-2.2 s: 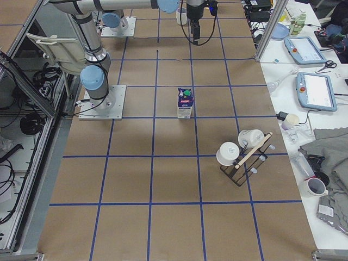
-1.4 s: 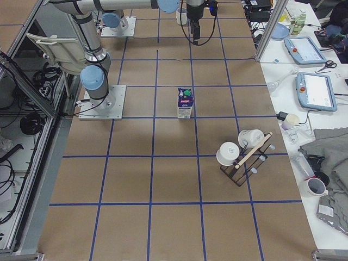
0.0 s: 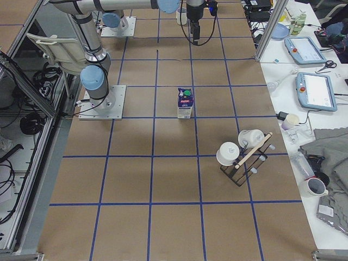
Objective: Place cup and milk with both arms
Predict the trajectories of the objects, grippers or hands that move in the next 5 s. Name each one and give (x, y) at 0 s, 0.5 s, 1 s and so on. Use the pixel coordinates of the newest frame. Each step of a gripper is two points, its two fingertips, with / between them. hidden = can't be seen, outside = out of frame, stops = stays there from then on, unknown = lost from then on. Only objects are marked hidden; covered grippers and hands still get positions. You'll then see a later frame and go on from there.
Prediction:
white mug: (182, 17) (182, 17) (182, 17) (182, 17) (182, 17) (182, 17) (182, 20) (182, 23) (183, 27) (182, 37) (181, 50)
left gripper: outside outside outside outside outside (182, 13)/(182, 10) (182, 15)/(182, 13) (182, 18)/(182, 16) (183, 22)/(183, 19) (182, 31)/(182, 29) (181, 44)/(181, 42)

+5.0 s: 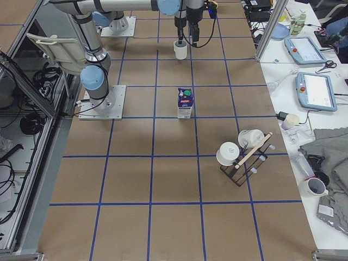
blue and white milk carton: (185, 103) (185, 103) (185, 103) (185, 103) (185, 103) (185, 103) (185, 103) (185, 103) (185, 103) (186, 102) (190, 86)
right gripper: (195, 47)/(194, 42) (195, 47)/(194, 42) (195, 47)/(194, 42) (195, 48)/(194, 43) (195, 49)/(195, 44) (196, 51)/(195, 46) (192, 65)/(192, 59) (188, 84)/(188, 77) (185, 98)/(185, 91) (186, 91)/(186, 88) (190, 75)/(190, 72)

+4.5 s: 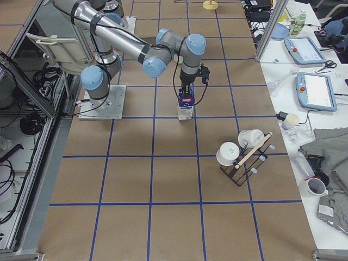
blue and white milk carton: (185, 104) (190, 88) (187, 73) (181, 58) stops
right gripper: (186, 93)/(186, 90) (189, 77)/(189, 74) (187, 61)/(187, 59) (180, 47)/(180, 44) (180, 46)/(180, 43) (180, 47)/(180, 43) (184, 45)/(184, 41) (188, 42)/(188, 37) (192, 38)/(192, 33) stops

